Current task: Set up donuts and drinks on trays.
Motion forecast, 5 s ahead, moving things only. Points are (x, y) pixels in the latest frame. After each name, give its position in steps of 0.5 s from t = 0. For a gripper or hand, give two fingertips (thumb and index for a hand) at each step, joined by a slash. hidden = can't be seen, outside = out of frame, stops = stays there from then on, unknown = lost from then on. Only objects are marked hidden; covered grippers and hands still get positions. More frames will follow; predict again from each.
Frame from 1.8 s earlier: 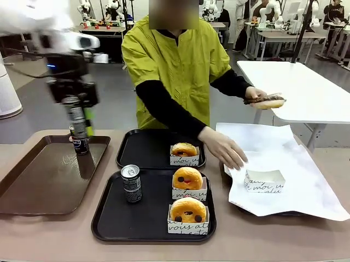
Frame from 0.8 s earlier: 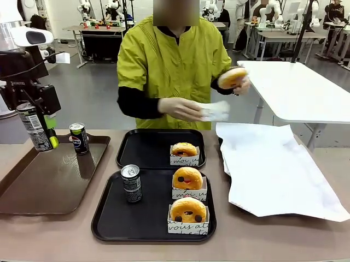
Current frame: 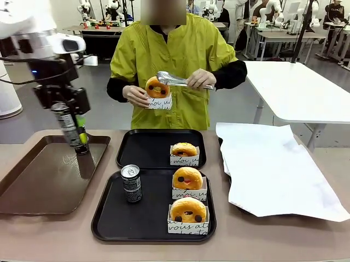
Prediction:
black soda can: (68, 124) (107, 121) (88, 123) (69, 126) (50, 129) (107, 117) (122, 120) (128, 126) (132, 127) (135, 127) (144, 132)
donut with face: (157, 88) (155, 93) (164, 108) (174, 122) (183, 136) stops
white printed paper box: (159, 102) (157, 101) (166, 114) (175, 128) (184, 141) stops
metal tongs: (184, 82) (191, 80) (200, 78) (208, 77) (217, 75) (206, 71) (206, 72) (214, 73) stops
hand on the left: (147, 93)/(149, 99) (144, 92)/(147, 98) (142, 100)/(143, 106) (139, 109)/(139, 114) (137, 118)/(135, 122) outside outside outside outside outside outside
hand on the right: (190, 80)/(188, 86) (198, 80)/(194, 86) (204, 81)/(200, 87) (209, 82)/(206, 87) (215, 83)/(212, 87) (205, 82)/(201, 83) (204, 82)/(200, 85) (212, 82)/(208, 85) stops
robot's left gripper: (82, 127)/(66, 124) (117, 122)/(102, 120) (96, 128)/(81, 125) (63, 132)/(47, 129) (67, 131)/(51, 128) (115, 119)/(101, 117) (132, 123)/(118, 119) (137, 129)/(123, 125) (137, 129)/(124, 125) (144, 128)/(130, 126) (155, 136)/(142, 134)

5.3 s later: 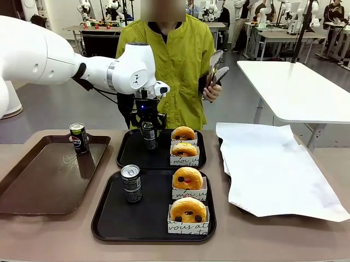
robot's left gripper: (159, 136)/(143, 134) (161, 133)/(142, 130) (159, 124)/(138, 120) (145, 133)/(122, 127) (142, 135)/(119, 129) (137, 134)/(115, 130) (63, 134)/(39, 136) (30, 119)/(13, 135) outside/(3, 141) outside/(2, 142) outside

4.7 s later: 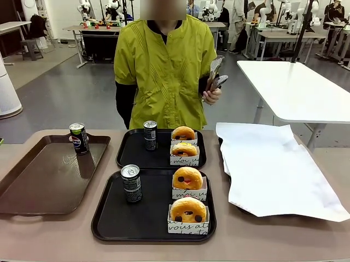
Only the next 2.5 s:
robot's left gripper: outside/(1, 143) outside outside stops

